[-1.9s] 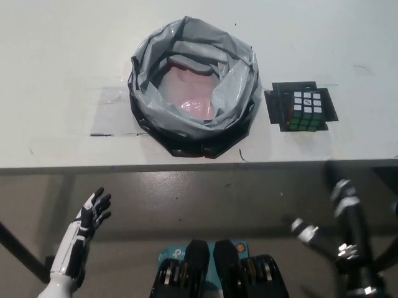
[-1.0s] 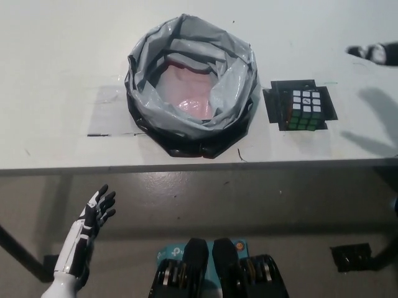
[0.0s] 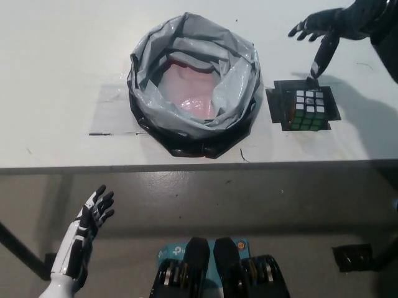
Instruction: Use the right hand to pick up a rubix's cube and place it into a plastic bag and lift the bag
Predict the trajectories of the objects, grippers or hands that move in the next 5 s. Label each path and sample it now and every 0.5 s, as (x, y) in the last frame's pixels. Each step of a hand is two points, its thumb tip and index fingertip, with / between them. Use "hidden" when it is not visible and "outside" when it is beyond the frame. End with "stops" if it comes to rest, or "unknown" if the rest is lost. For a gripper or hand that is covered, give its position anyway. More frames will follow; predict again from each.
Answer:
Rubik's cube: (306, 110) (306, 110) (306, 111) (307, 111) (305, 108) (298, 97) (291, 26) (225, 9) (187, 37) (181, 78) (195, 86)
right robot hand: (310, 81)/(289, 35) (305, 105)/(282, 60) (311, 135)/(288, 92) (309, 133)/(291, 92) (300, 127)/(298, 87) (289, 114)/(297, 76) (280, 45)/(295, 5) (216, 23)/(226, 1) (182, 54)/(187, 22) (175, 97)/(176, 46) (177, 93)/(179, 39)

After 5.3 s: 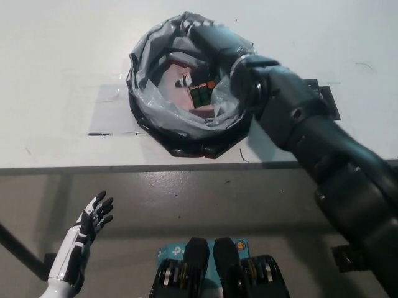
black and grey plastic bag: (193, 87) (193, 87) (193, 87) (193, 87) (194, 87) (194, 87) (187, 87) (189, 87) (205, 51) (210, 11) (218, 29)
left robot hand: (85, 212)/(104, 192) (85, 212)/(103, 192) (86, 212)/(104, 192) (87, 212)/(106, 192) (87, 212)/(106, 192) (87, 212)/(106, 192) (89, 210)/(107, 190) (89, 207)/(107, 187) (89, 204)/(108, 184) stops
right robot hand: (176, 84)/(183, 24) (214, 27)/(230, 0) (232, 61)/(245, 5) (223, 75)/(240, 25) (227, 83)/(247, 41) (234, 83)/(251, 50) (240, 61)/(253, 41) (242, 41)/(255, 28) (252, 7)/(266, 5) outside outside

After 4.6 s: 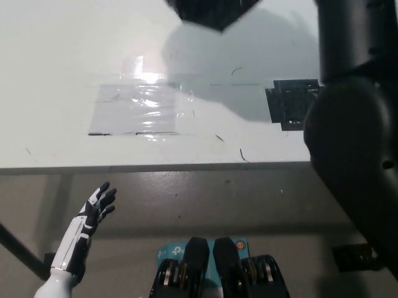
black and grey plastic bag: (210, 3) (220, 35) (222, 36) (215, 7) (210, 39) (202, 65) (204, 65) (213, 62) (218, 64) (213, 63) (210, 64)
left robot hand: (89, 202)/(108, 183) (90, 203)/(109, 183) (92, 204)/(111, 185) (94, 205)/(113, 185) (96, 205)/(115, 186) (96, 205)/(116, 186) (97, 205)/(117, 186) (98, 206)/(118, 187) (98, 206)/(118, 187) (99, 200)/(118, 182) (102, 176)/(121, 159)
right robot hand: outside outside (256, 0)/(271, 0) outside (225, 0)/(239, 0) (216, 1)/(229, 0) outside outside (258, 1)/(283, 0) (278, 13)/(314, 0) (308, 79)/(336, 15)

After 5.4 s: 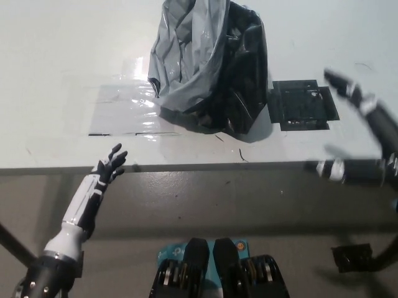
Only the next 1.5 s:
left robot hand: (101, 162)/(120, 145) (97, 173)/(116, 156) (96, 203)/(114, 186) (95, 208)/(114, 191)
right robot hand: (306, 166)/(325, 73) (283, 209)/(312, 133) (273, 239)/(301, 182) (272, 245)/(303, 189)

